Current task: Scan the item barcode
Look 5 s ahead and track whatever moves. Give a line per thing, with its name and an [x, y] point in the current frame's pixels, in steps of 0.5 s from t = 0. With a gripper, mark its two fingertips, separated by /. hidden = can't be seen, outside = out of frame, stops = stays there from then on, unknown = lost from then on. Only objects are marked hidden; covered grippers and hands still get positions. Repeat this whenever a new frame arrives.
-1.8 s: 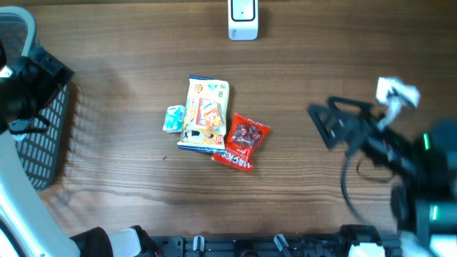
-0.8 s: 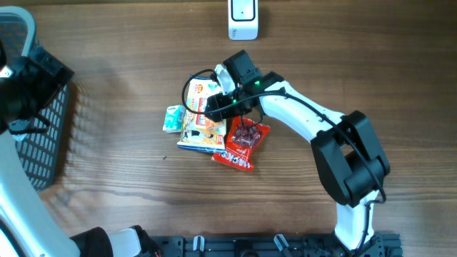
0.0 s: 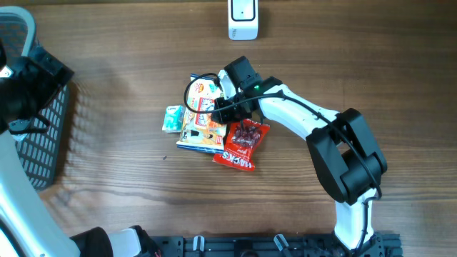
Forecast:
small orange tissue pack: [216, 114] [218, 97] [226, 59] [246, 45] [258, 39] [254, 37] [257, 44] [254, 32] [249, 12] [254, 7] hidden
robot's right gripper: [213, 118]/[217, 117] [219, 99]/[220, 99] [229, 60]/[229, 60] [248, 47]/[248, 48] [263, 40]/[263, 40] [261, 40]/[261, 41] [257, 58]/[258, 59] [244, 3]/[247, 1] [240, 19]/[240, 18] outside outside

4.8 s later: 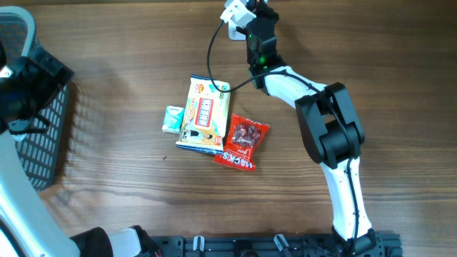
small orange tissue pack: hidden hidden [414, 39] hidden [451, 111] stops
small teal tissue pack: [174, 119] [174, 119] [174, 119] [174, 119] [174, 119] [174, 119] hidden hidden hidden hidden [202, 111]
large cream and white packet with blue edges: [204, 114] [204, 114] [204, 114] [204, 114] [204, 114] [204, 114] [219, 113] [233, 112] [248, 111] stops
red Hacks candy bag: [242, 143] [242, 143] [242, 143] [242, 143] [242, 143] [242, 143] [251, 146] [260, 148] [269, 151] stops
robot's right gripper: outside outside [434, 73]/[436, 73] [452, 100]/outside [421, 16]/[441, 39] [215, 78]/[244, 73] [147, 132]/[173, 118] [169, 133]/[196, 123] [183, 119]/[211, 112] [197, 112]/[218, 107] [203, 108]/[217, 108]

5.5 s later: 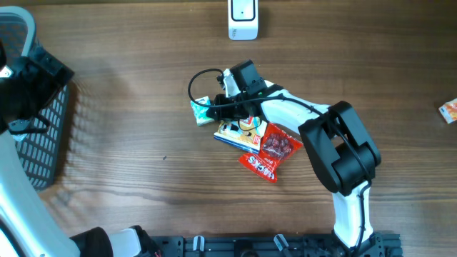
small teal tissue pack: [203, 111] [216, 84] [262, 53] [263, 51] [264, 50] [260, 41] [254, 57] hidden hidden [433, 64] hidden
robot's right gripper: [208, 114]/[211, 114] [225, 88]/[225, 89] [268, 60]/[268, 61] [269, 58]/[269, 59] [272, 57]/[271, 58] [264, 48]/[264, 49] [260, 61]/[261, 62] outside outside [391, 33]/[393, 32] [449, 103]/outside

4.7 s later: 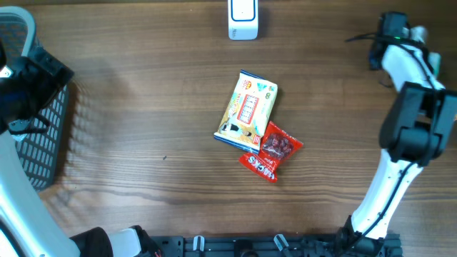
small teal tissue pack: [433, 64] hidden [450, 106] [450, 106] [445, 102] [436, 96] stops
large cream and white packet with blue edges: [247, 111] [247, 111] [247, 111] [247, 111] [247, 111] [247, 111] [247, 111] [247, 111] [256, 110] [268, 109] [272, 109]
robot's right gripper: [432, 72]/[434, 71] [437, 104]/outside [449, 41]/outside outside outside [437, 97]/[437, 97] [299, 50]/[314, 58] [233, 96]/[265, 93] [249, 115]/[281, 116] [264, 101]/[298, 102] [225, 120]/[255, 108]

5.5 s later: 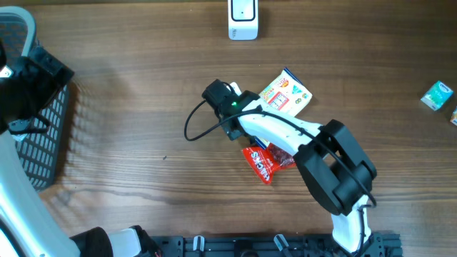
large cream and white packet with blue edges: [274, 108] [280, 107] [243, 107] [226, 114] [265, 114] [295, 118] [297, 120] [299, 120] [302, 119] [302, 121] [300, 126]
robot's right gripper: [239, 124]/[260, 111] [258, 115]/[259, 115] [202, 106]/[202, 106] [214, 98]/[215, 98] [297, 94]/[297, 95] [333, 116]/[352, 122] [269, 95]/[269, 95] [265, 120]/[266, 120] [304, 96]/[305, 96] [296, 127]/[296, 127] [331, 78]/[332, 78]

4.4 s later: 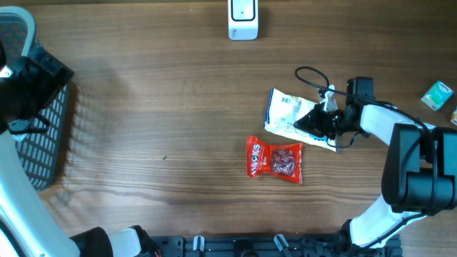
large cream and white packet with blue edges: [302, 119] [300, 124] [299, 130] [298, 132] [297, 134] [297, 124] [298, 106] [299, 108] [293, 102] [287, 96] [284, 109]
red Hacks candy bag: [274, 160] [273, 161] [272, 162] [270, 165] [267, 167] [261, 171] [253, 174] stops
robot's right gripper: [296, 126]/[296, 126] [327, 73]/[329, 73] [325, 113]/[325, 113] [307, 125]/[310, 126] [298, 123]/[322, 127] [303, 134]/[303, 135] [318, 99]/[318, 99] [312, 104]/[327, 124] [293, 110]/[311, 128] [295, 105]/[302, 113] [304, 125]/[304, 126]

